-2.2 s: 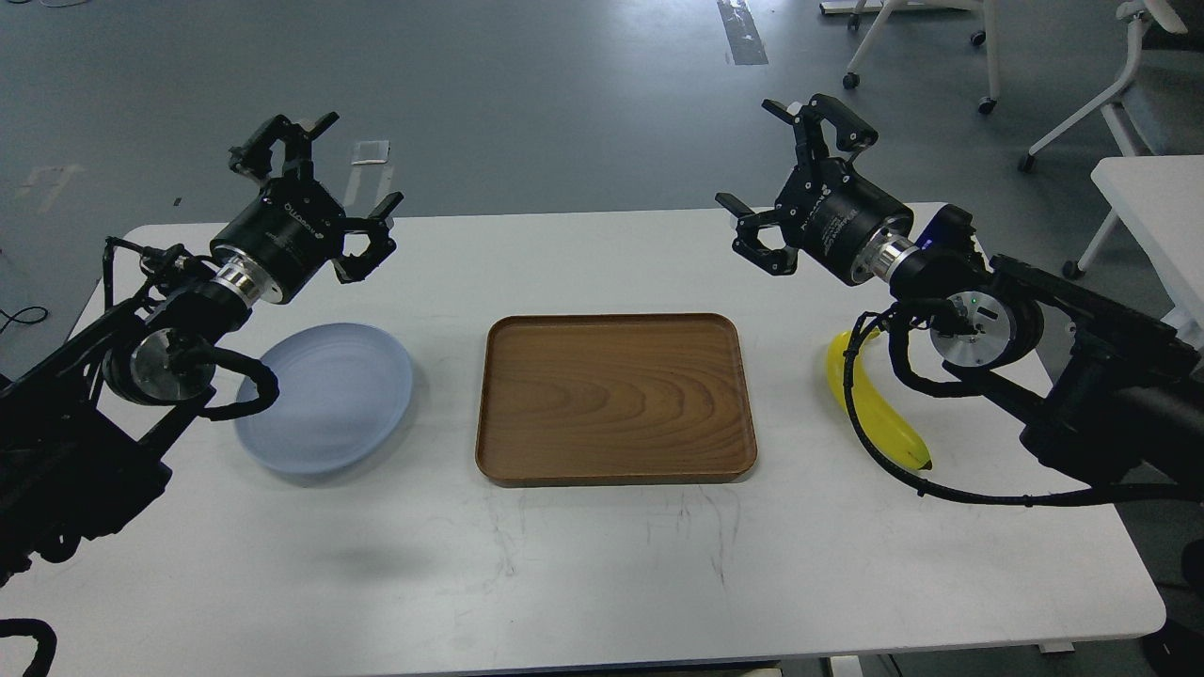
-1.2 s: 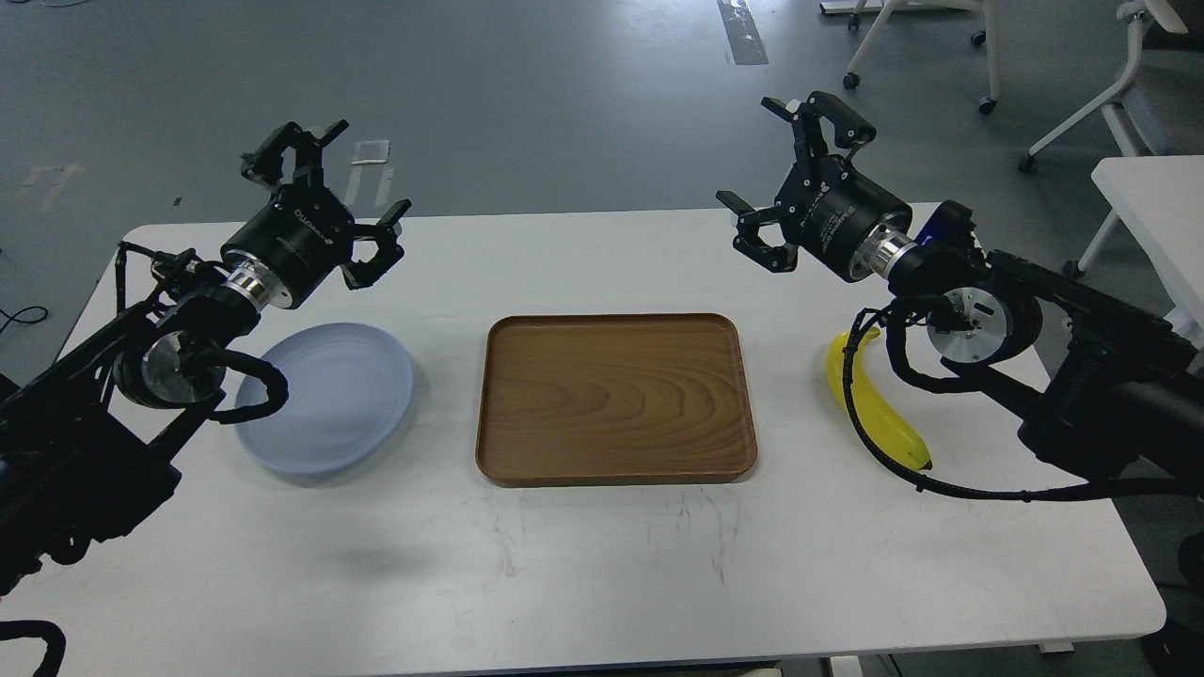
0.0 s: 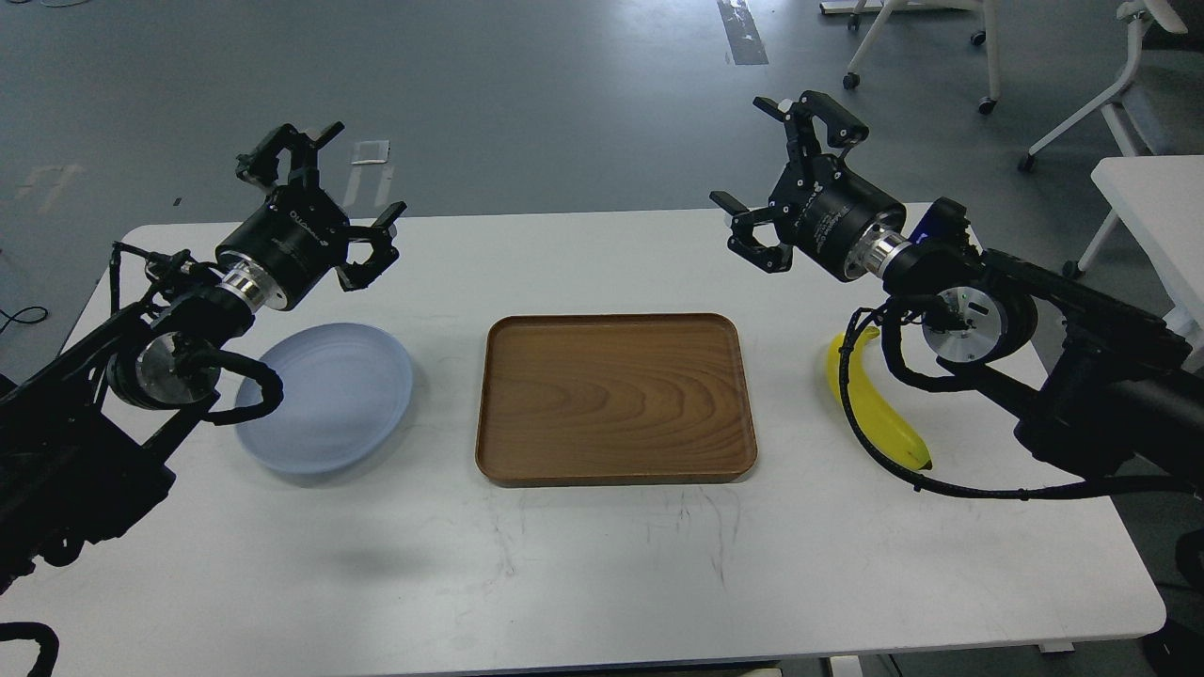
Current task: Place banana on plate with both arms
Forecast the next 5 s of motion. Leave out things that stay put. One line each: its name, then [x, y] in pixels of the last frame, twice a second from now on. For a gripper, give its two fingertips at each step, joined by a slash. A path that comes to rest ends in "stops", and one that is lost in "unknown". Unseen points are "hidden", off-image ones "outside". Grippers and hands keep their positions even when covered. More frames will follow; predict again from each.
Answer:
light blue plate: [324, 399] [324, 399] [324, 399] [324, 399] [324, 399] [324, 399] [324, 399] [324, 399] [323, 391] [321, 376] [321, 352]
robot's left gripper: [331, 121]/[393, 192] [334, 113]/[378, 190] [341, 95]/[320, 149] [333, 265]/[279, 265] [318, 329]/[261, 324] [295, 332]/[236, 334] [267, 368]/[207, 374] [280, 383]/[232, 391] [263, 391]/[263, 391] [246, 380]/[246, 380] [241, 335]/[241, 335]
robot's right gripper: [760, 103]/[718, 188] [762, 105]/[720, 190] [780, 101]/[737, 186] [817, 86]/[770, 171] [860, 82]/[810, 166] [882, 77]/[830, 162] [882, 71]/[829, 156] [890, 70]/[837, 156] [897, 67]/[844, 153] [903, 52]/[848, 140] [901, 51]/[846, 139]

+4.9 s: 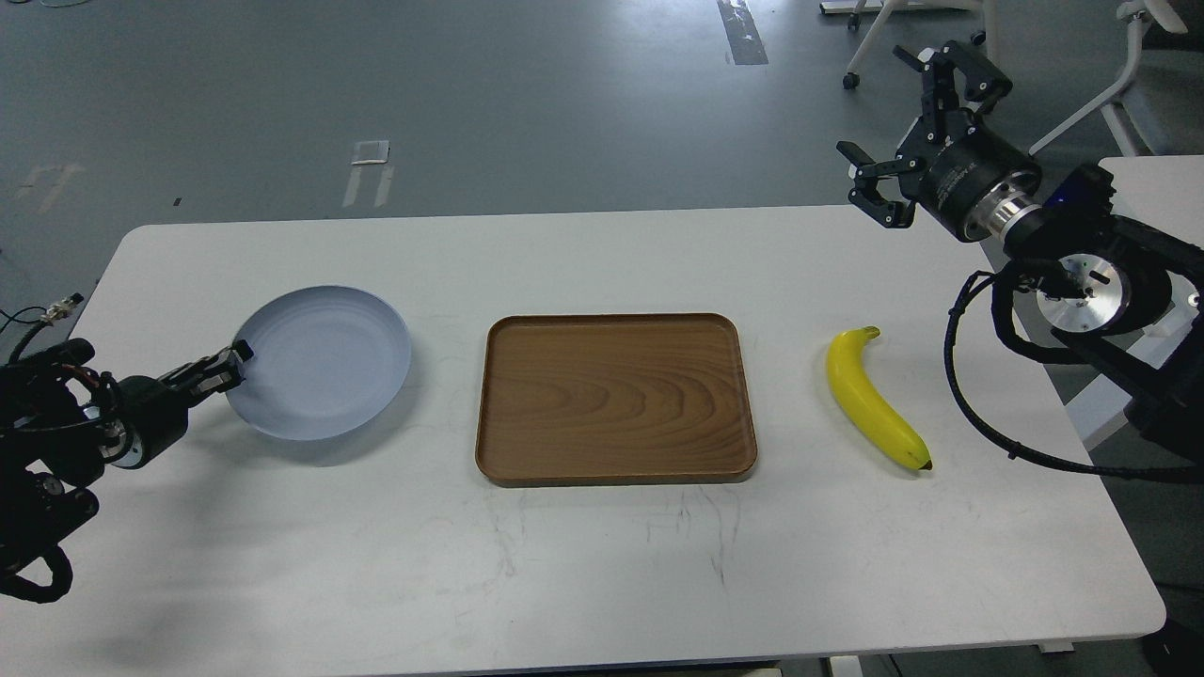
light blue plate: [320, 363] [324, 297] [381, 249] [522, 248] [614, 334] [628, 348] [621, 359] [615, 370] [593, 382] stops
robot's left gripper: [246, 346]/[246, 346] [246, 280]/[246, 280] [311, 232]/[311, 232] [455, 214]/[455, 214] [548, 289]/[548, 289] [592, 304]/[592, 304] [618, 331]/[618, 331] [563, 327]/[563, 327] [543, 342]/[543, 342] [526, 337]/[526, 337] [568, 343]/[539, 338]
robot's right gripper: [901, 51]/[846, 138] [900, 50]/[844, 137] [902, 44]/[846, 132] [909, 31]/[852, 120] [916, 5]/[856, 97] outside/[852, 85] outside/[853, 88] stops

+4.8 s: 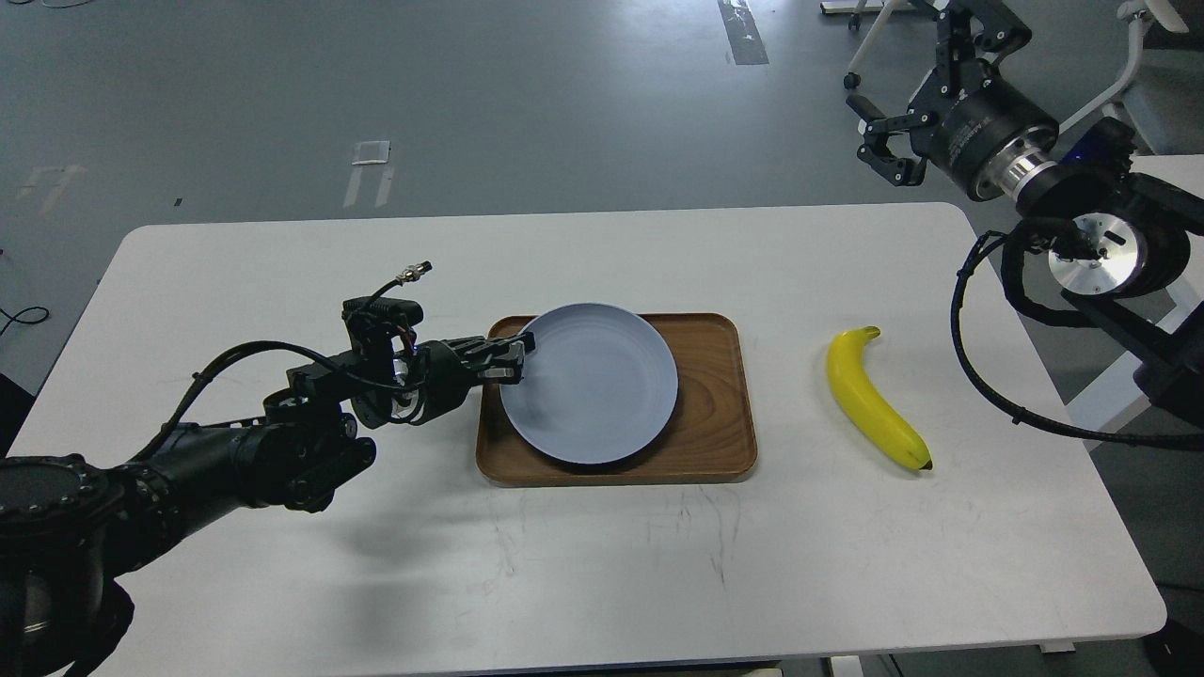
light blue plate: [589, 384] [598, 388] [607, 392] stops
yellow banana: [871, 401] [871, 401] [871, 401] [871, 401] [871, 401] [871, 401] [871, 401] [870, 401] [858, 398] [849, 361] [748, 366]
robot's left gripper: [532, 338]/[532, 338] [574, 343]/[525, 336] [480, 132]/[450, 178] [392, 35]/[422, 121] [413, 62]/[447, 150] [386, 74]/[423, 159] [382, 80]/[420, 163] [383, 80]/[422, 163] [386, 89]/[423, 172] [378, 91]/[417, 173] [376, 89]/[415, 171]
robot's right gripper: outside/[857, 92] outside/[859, 92] outside/[854, 93] [883, 14]/[848, 106] [858, 90]/[887, 139] [869, 223]/[926, 225] [877, 337]/[932, 341] [829, 367]/[881, 369] [827, 386]/[838, 385] [828, 338]/[830, 337] [705, 289]/[707, 288]

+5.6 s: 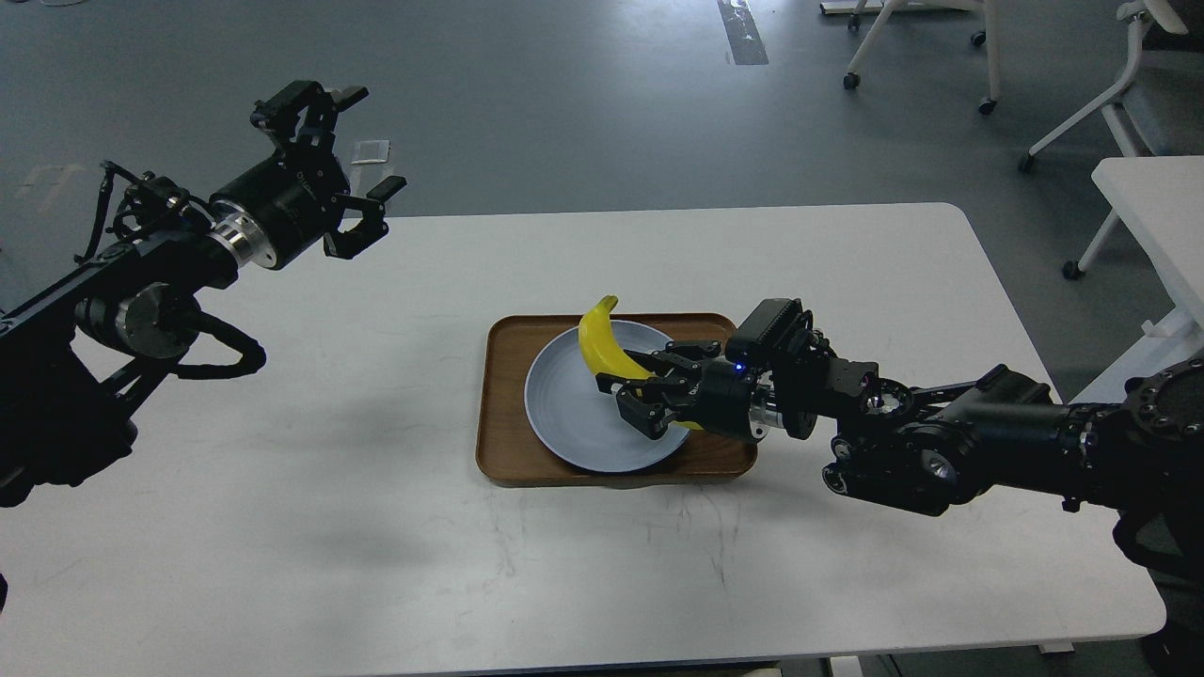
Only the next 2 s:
robot's left gripper: [354, 82]/[395, 165] [342, 82]/[384, 164] [339, 75]/[383, 158] [376, 105]/[418, 184] [378, 137]/[422, 212]
robot's right gripper: [611, 375]/[615, 371] [586, 375]/[613, 355] [576, 333]/[626, 311] [729, 104]/[729, 176] [765, 107]/[731, 189]

